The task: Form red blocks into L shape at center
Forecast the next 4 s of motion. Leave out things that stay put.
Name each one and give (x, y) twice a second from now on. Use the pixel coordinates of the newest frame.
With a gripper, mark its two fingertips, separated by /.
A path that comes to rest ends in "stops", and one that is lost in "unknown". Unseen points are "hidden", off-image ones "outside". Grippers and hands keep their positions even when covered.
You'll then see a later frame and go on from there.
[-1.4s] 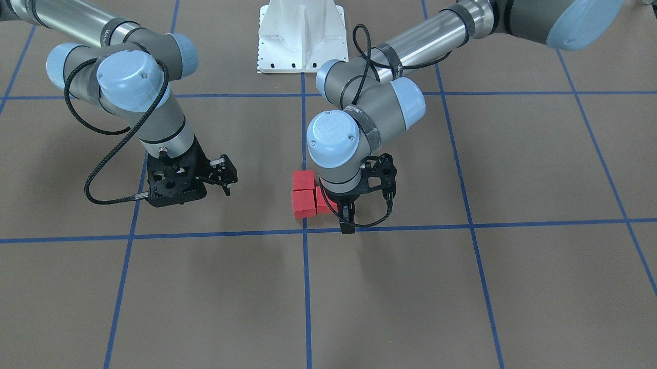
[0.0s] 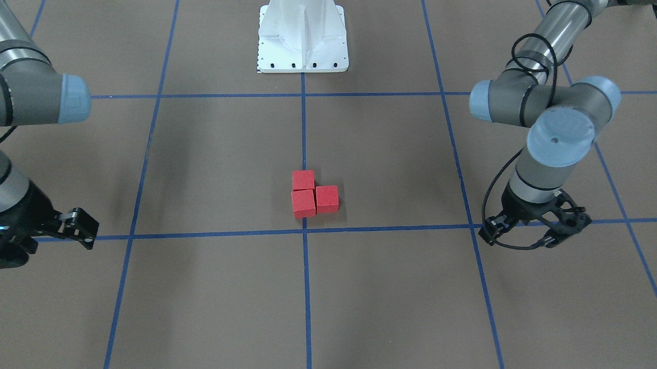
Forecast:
robot's left gripper: (517, 224)/(486, 243) (627, 205)/(587, 211) outside outside outside outside stops
robot's right gripper: (90, 244)/(37, 248) outside outside outside outside outside outside outside outside

